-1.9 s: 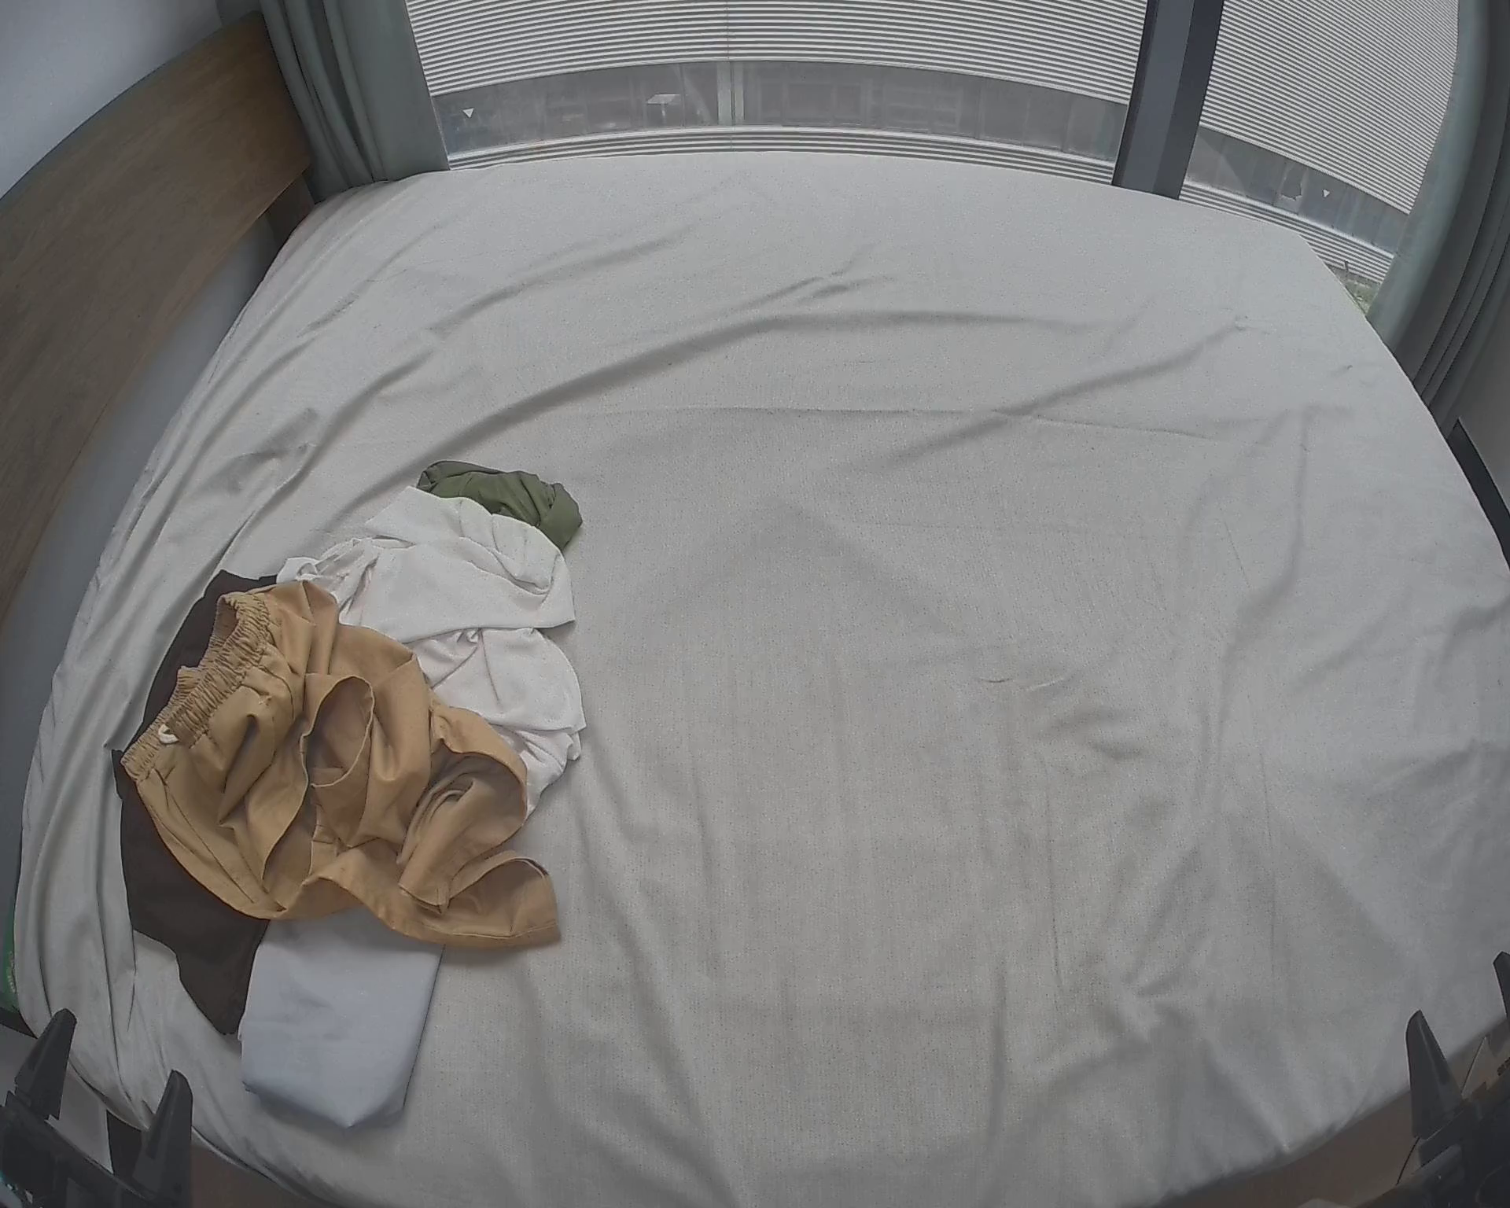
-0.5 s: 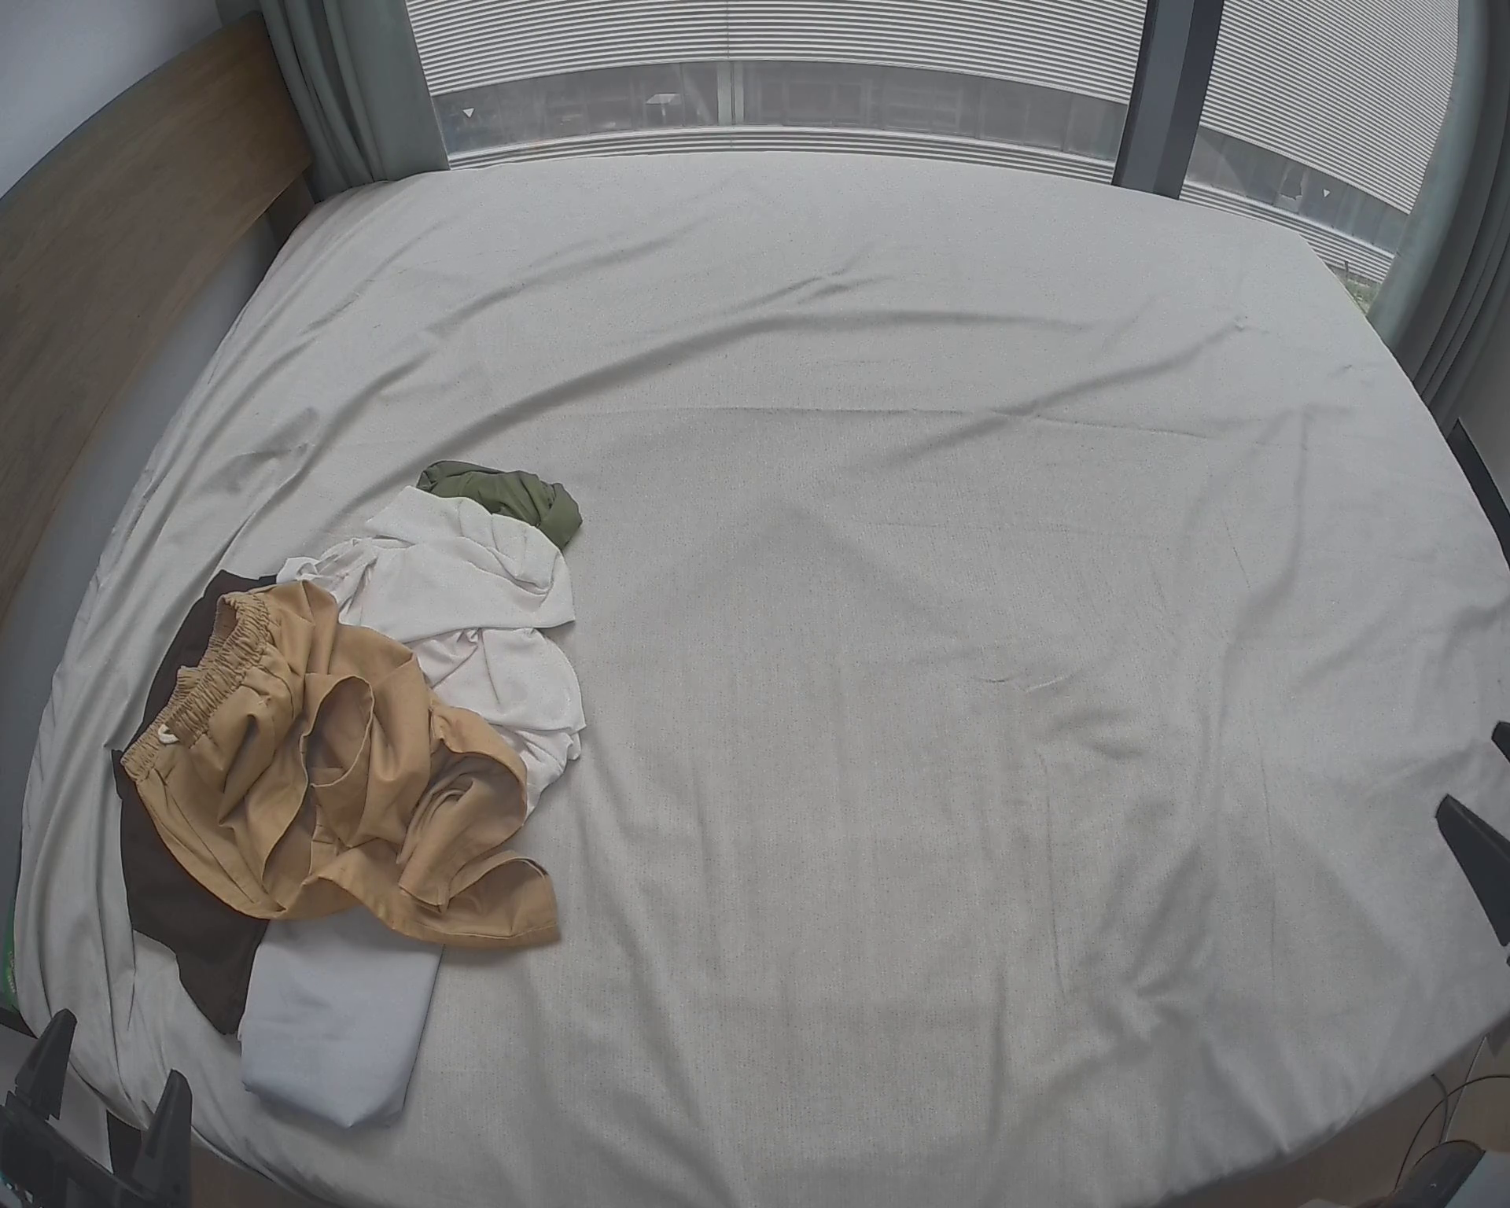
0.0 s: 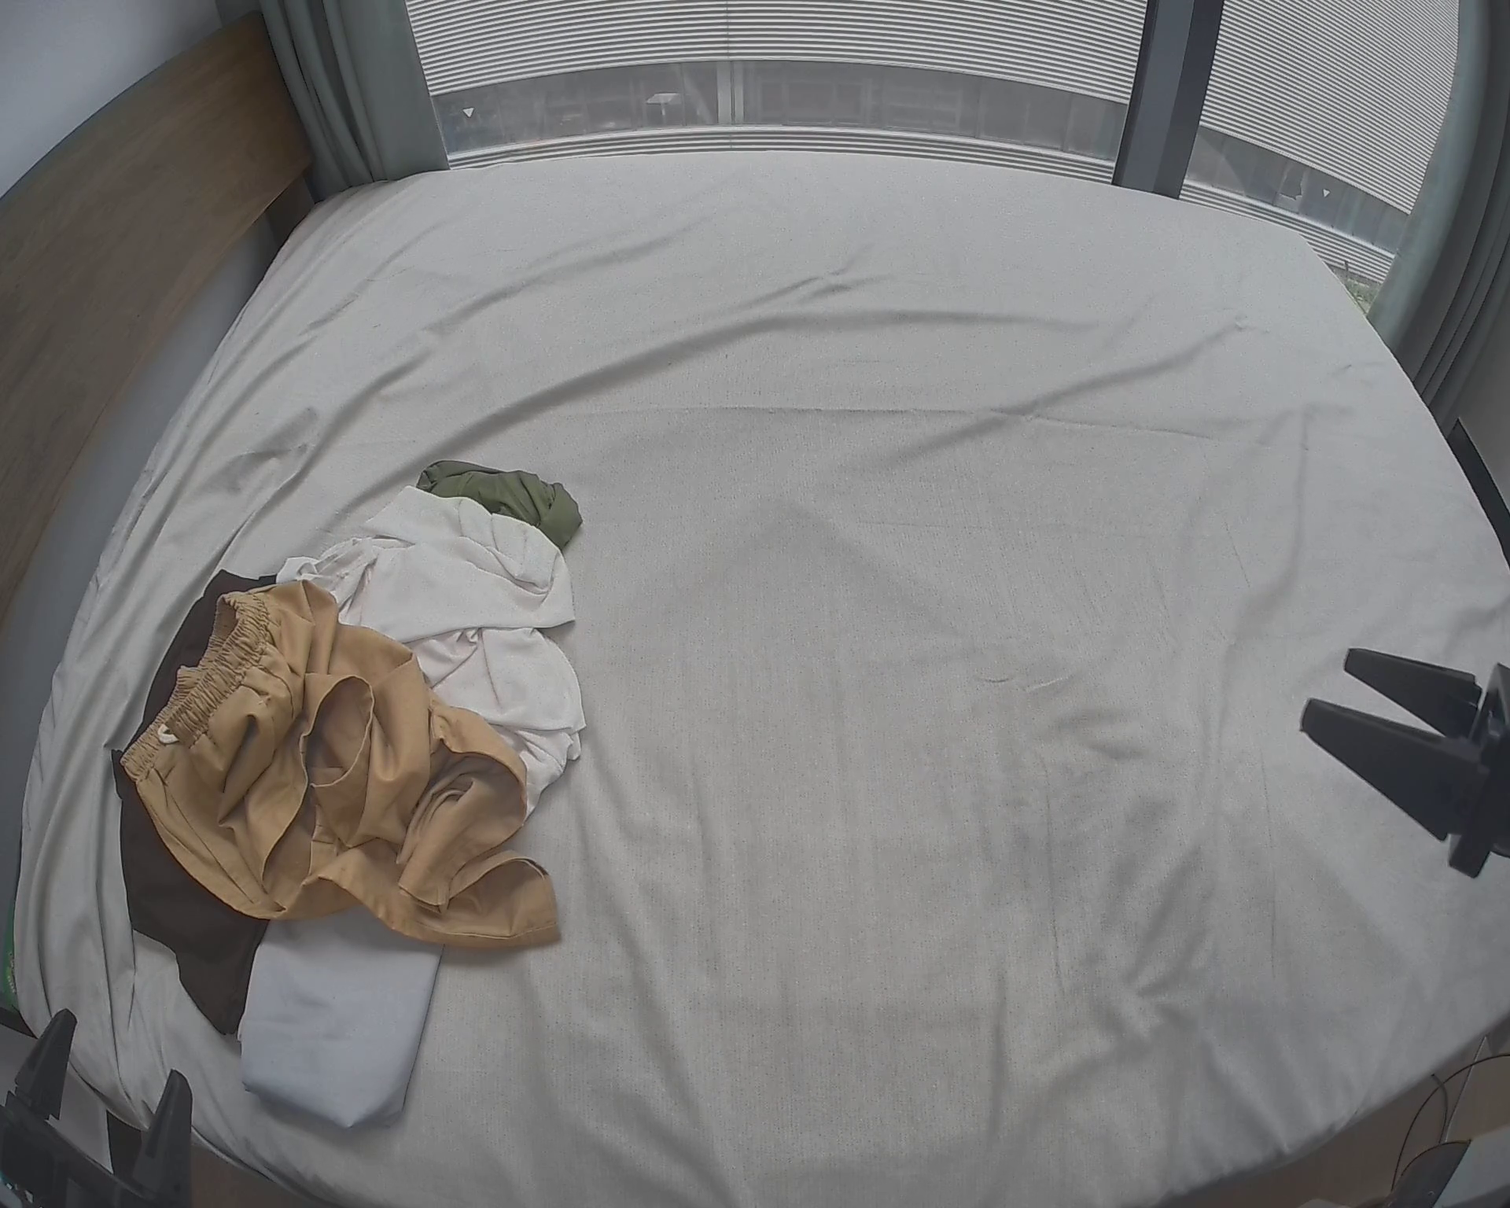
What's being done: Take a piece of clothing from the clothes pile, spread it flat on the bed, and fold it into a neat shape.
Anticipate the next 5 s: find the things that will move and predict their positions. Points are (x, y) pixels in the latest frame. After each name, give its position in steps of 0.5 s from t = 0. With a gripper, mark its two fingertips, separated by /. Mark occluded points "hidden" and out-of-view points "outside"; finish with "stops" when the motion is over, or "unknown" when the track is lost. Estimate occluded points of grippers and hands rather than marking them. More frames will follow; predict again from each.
tan drawstring shorts: (330, 779) (330, 779) (330, 779) (330, 779) (330, 779) (330, 779) (330, 779) (335, 781) (340, 783) (344, 786) (402, 800)
robot's right gripper: (1303, 683)/(1344, 636) (999, 628)/(1087, 599) (745, 691)/(872, 651) (601, 769)/(731, 723) (529, 839)/(650, 793) (502, 907)/(613, 863) (465, 944)/(572, 903) (464, 919)/(552, 892) (534, 914)/(539, 913) (616, 909)/(622, 908) (722, 875)/(727, 874)

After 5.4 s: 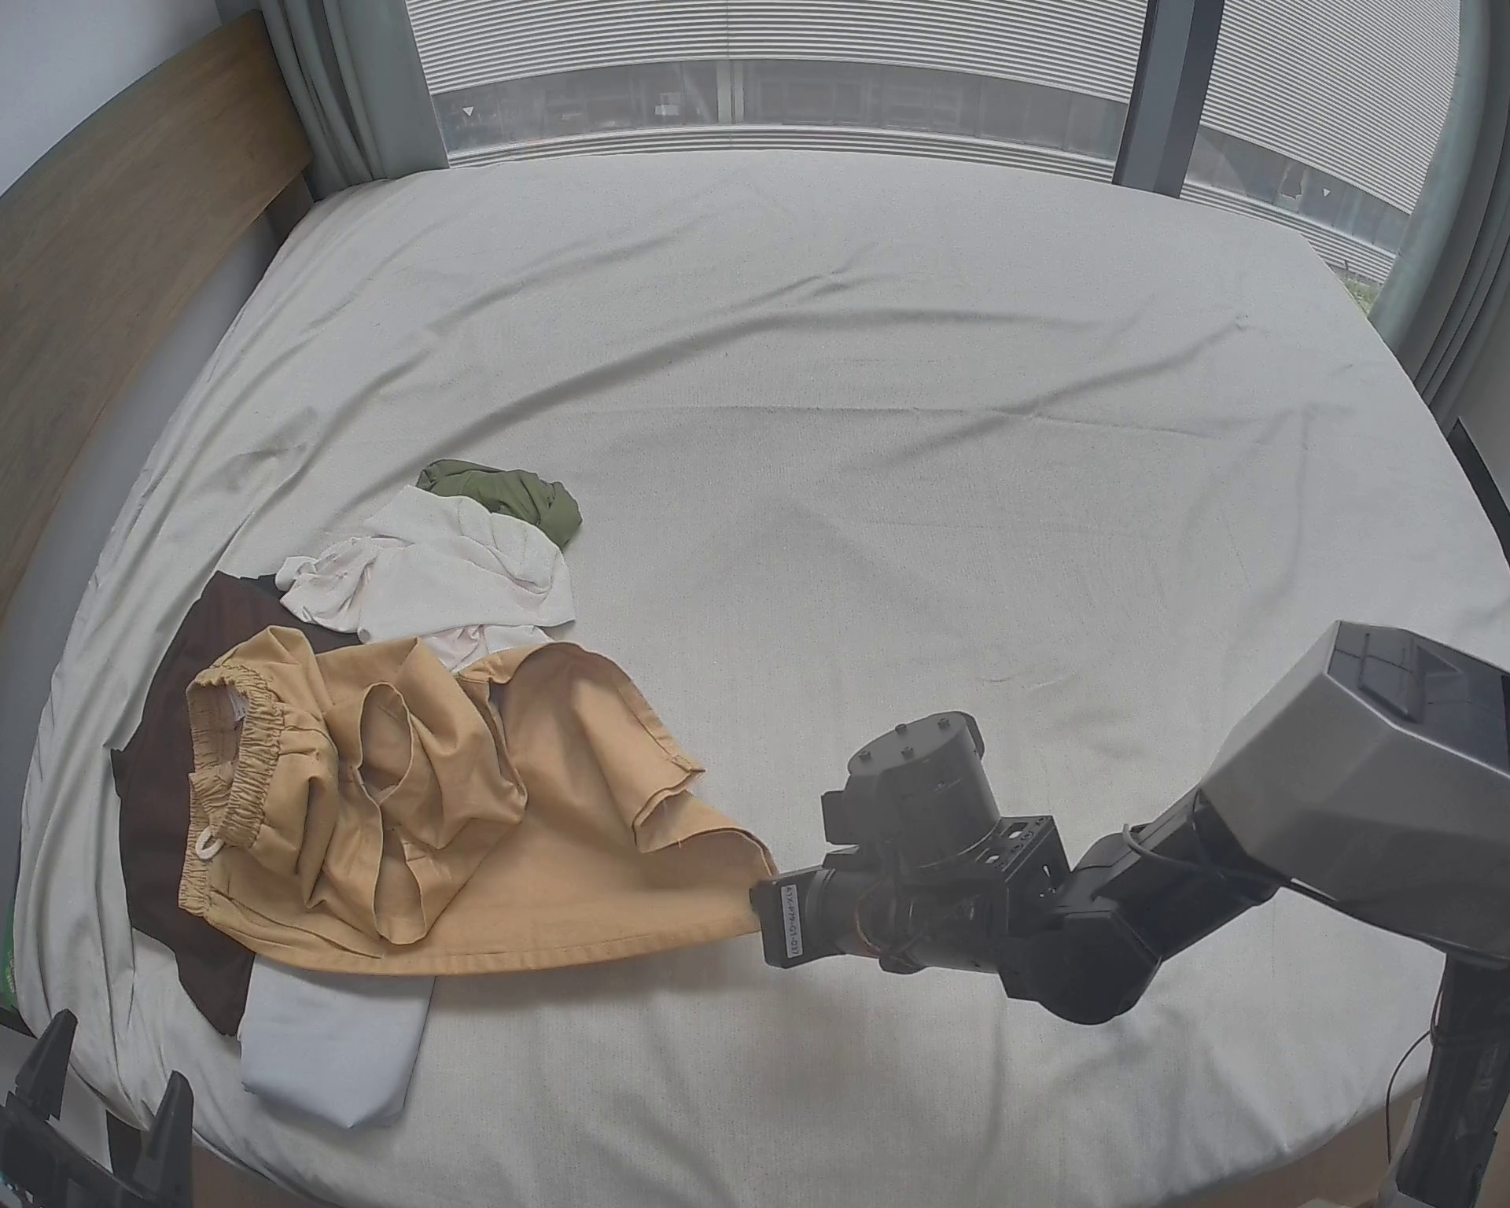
tan drawstring shorts: (448, 812) (498, 836) (559, 863) (624, 892) (687, 917) (761, 947) (811, 969) (825, 975) stops
robot's right gripper: (757, 886)/(763, 885) (803, 919)/(809, 917) (874, 938)/(879, 936) (954, 955)/(959, 953) (1027, 975)/(1033, 974) (1110, 1009)/(1115, 1008) (1150, 1033)/(1155, 1031) (1159, 1039)/(1164, 1038) (1122, 1046)/(1205, 1023) (1106, 904)/(1195, 872) (1080, 853)/(1162, 791)

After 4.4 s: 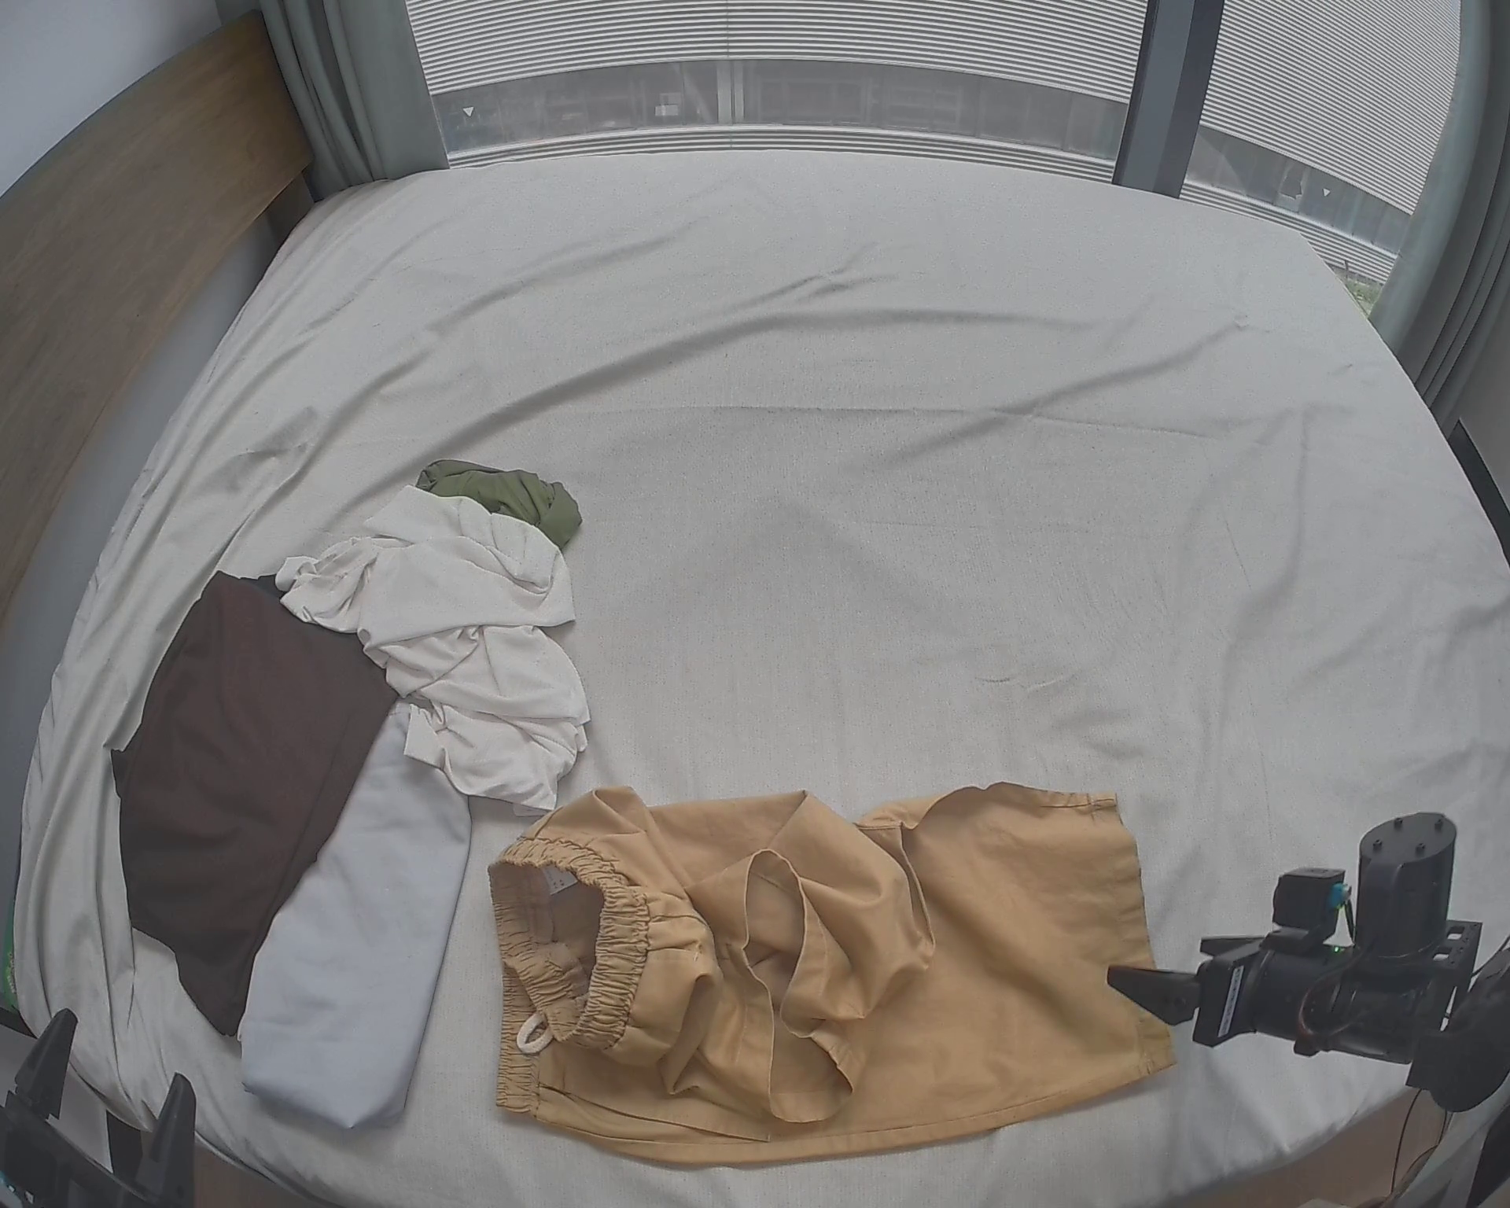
robot's left gripper: (72, 1011)/(179, 1077) (73, 1011)/(180, 1077) (52, 990)/(161, 1065) outside (90, 459)/(143, 457) (213, 494)/(289, 494) (306, 602)/(393, 598) (386, 727)/(485, 747) (444, 813)/(549, 843) (495, 867)/(603, 898) (548, 893)/(656, 917)
robot's right gripper: (1113, 945)/(1203, 918) (1077, 857)/(1160, 796) (1102, 826)/(1180, 763) (1100, 834)/(1178, 771) (1096, 815)/(1171, 751) (1118, 792)/(1187, 736) (1107, 805)/(1178, 751) (1095, 808)/(1167, 755) (1088, 815)/(1161, 763) stops

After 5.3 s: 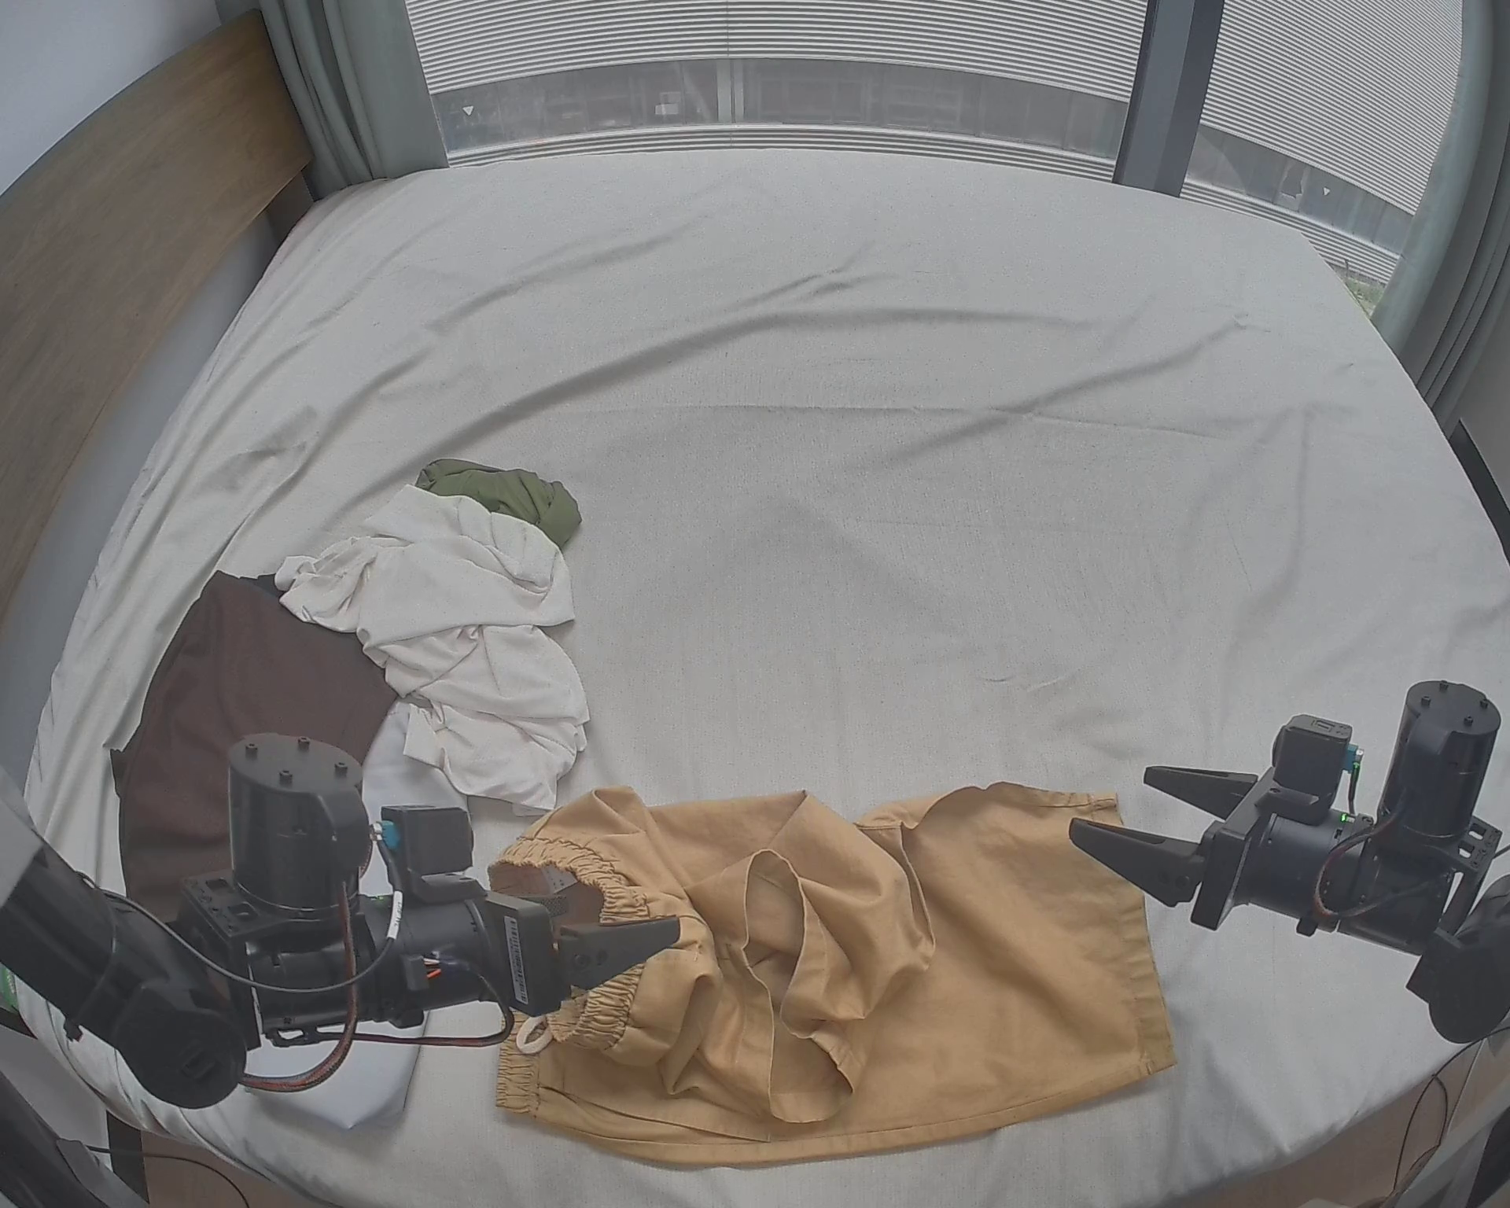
robot's left gripper: (570, 902)/(677, 926) (615, 923)/(719, 944) (637, 925)/(734, 945) (683, 895)/(689, 896) (682, 842)/(688, 843) (665, 799)/(671, 800) (661, 774)/(667, 775) (661, 767)/(667, 768) (655, 745)/(661, 746) stops
robot's right gripper: (1078, 817)/(1152, 766) (1077, 817)/(1152, 766) (1078, 816)/(1152, 765) (1077, 816)/(1151, 766) (1075, 820)/(1149, 768) (1060, 833)/(1135, 779) (930, 897)/(1004, 822) (817, 928)/(895, 851) (756, 913)/(840, 849) (747, 921)/(833, 867) (767, 897)/(804, 877)

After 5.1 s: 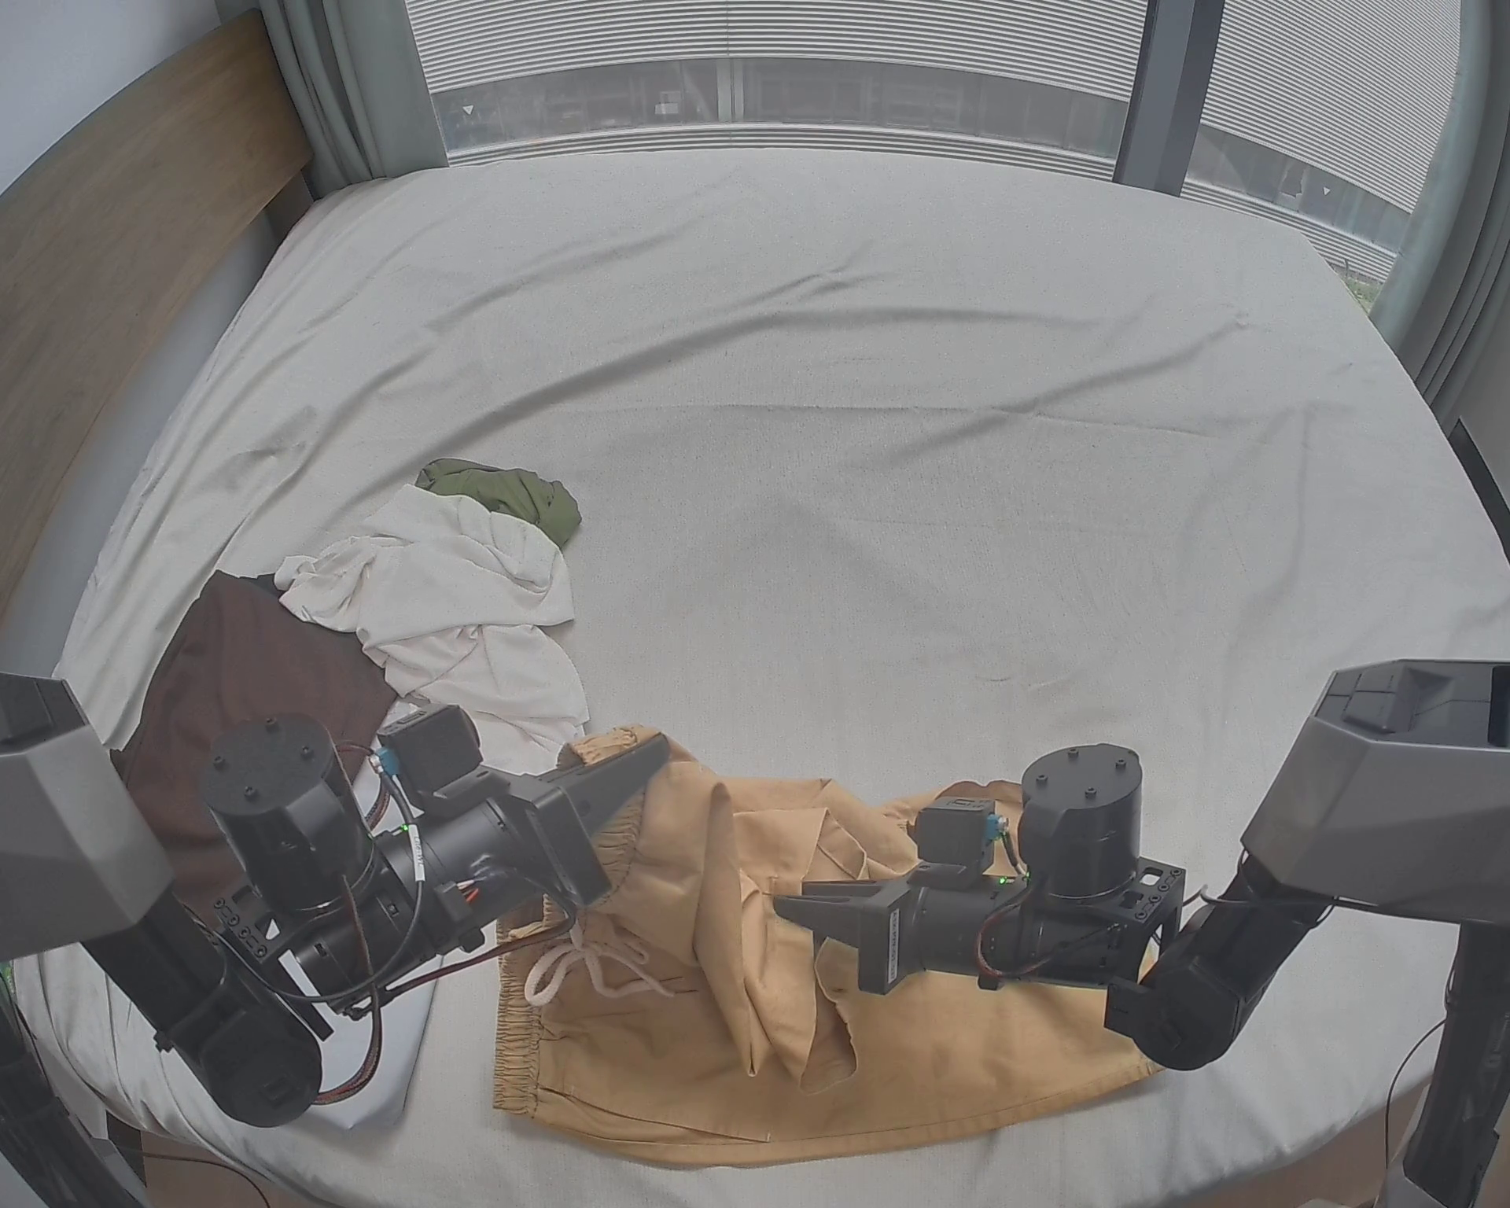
tan drawstring shorts: (823, 960) (823, 960) (826, 963) (828, 967) (828, 970) (828, 970) (828, 970) (828, 970) (828, 968) (830, 953) (838, 894)
robot's left gripper: (657, 743)/(663, 744) (657, 743)/(663, 744) (660, 766)/(666, 766) (669, 806)/(675, 807) (670, 804)/(676, 805) (672, 805)/(678, 806) (672, 806)/(678, 808) (672, 804)/(678, 806) (672, 804)/(678, 805) (661, 733)/(667, 733) (607, 593)/(612, 594)
robot's right gripper: (781, 891)/(792, 885) (813, 888)/(816, 886) (944, 821)/(947, 820) (972, 893)/(974, 892) (939, 950)/(960, 933) (903, 950)/(943, 905) (854, 903)/(895, 852) (809, 946)/(853, 888) (817, 907)/(823, 900) (890, 846)/(891, 844) (1097, 648)/(1096, 647)

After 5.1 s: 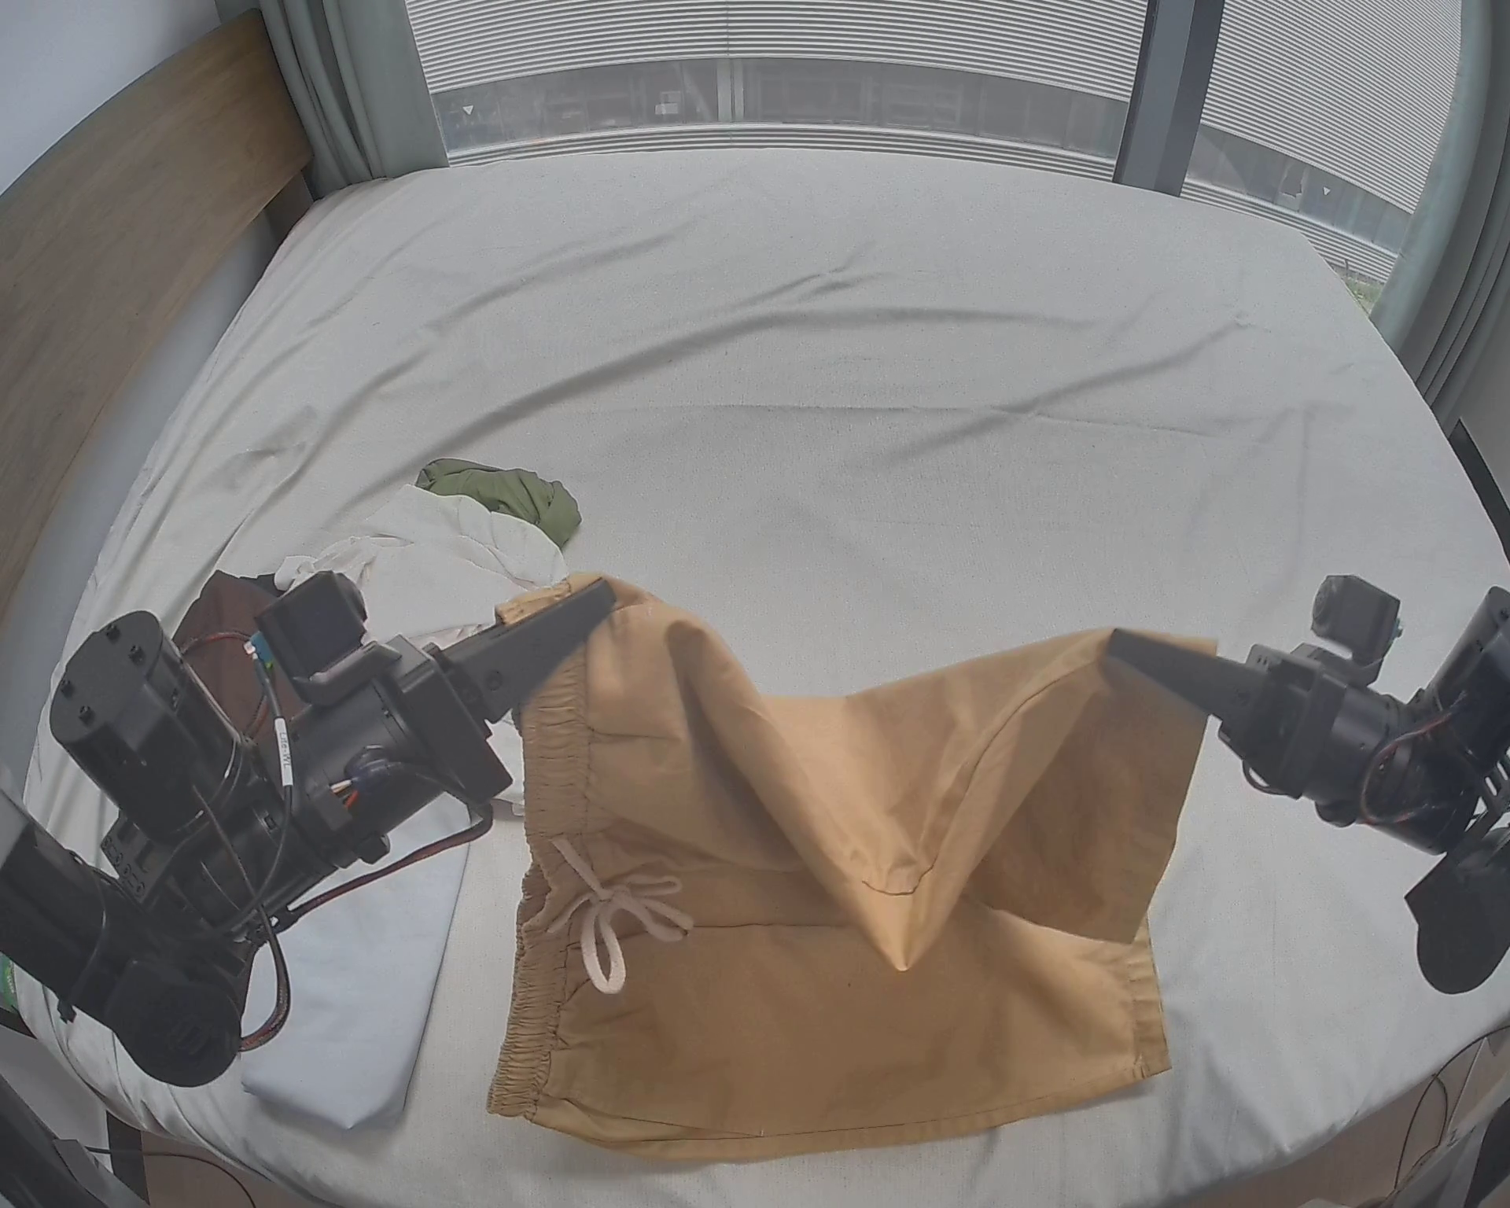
tan drawstring shorts: (840, 882) (840, 849) (842, 831) (844, 813) (846, 804) (848, 809) (845, 812) (845, 788) (843, 772) (837, 765) (833, 760)
robot's left gripper: (591, 588)/(596, 588) (505, 613)/(509, 613) (470, 583)/(473, 583) (426, 556)/(428, 554) (451, 575)/(454, 575) (473, 630)/(477, 631) (464, 585)/(468, 585) (445, 550)/(449, 549) (445, 553)/(448, 553) (445, 542)/(449, 540) (479, 514)/(483, 513)
robot's right gripper: (1134, 619)/(1133, 618) (1198, 595)/(1197, 596) (1232, 541)/(1230, 542) (1308, 516)/(1305, 516) (1271, 533)/(1269, 534) (1261, 584)/(1259, 584) (1255, 574)/(1253, 575) (1279, 525)/(1277, 526) (1280, 508)/(1279, 508) (1237, 491)/(1237, 492) (1195, 481)/(1195, 482)

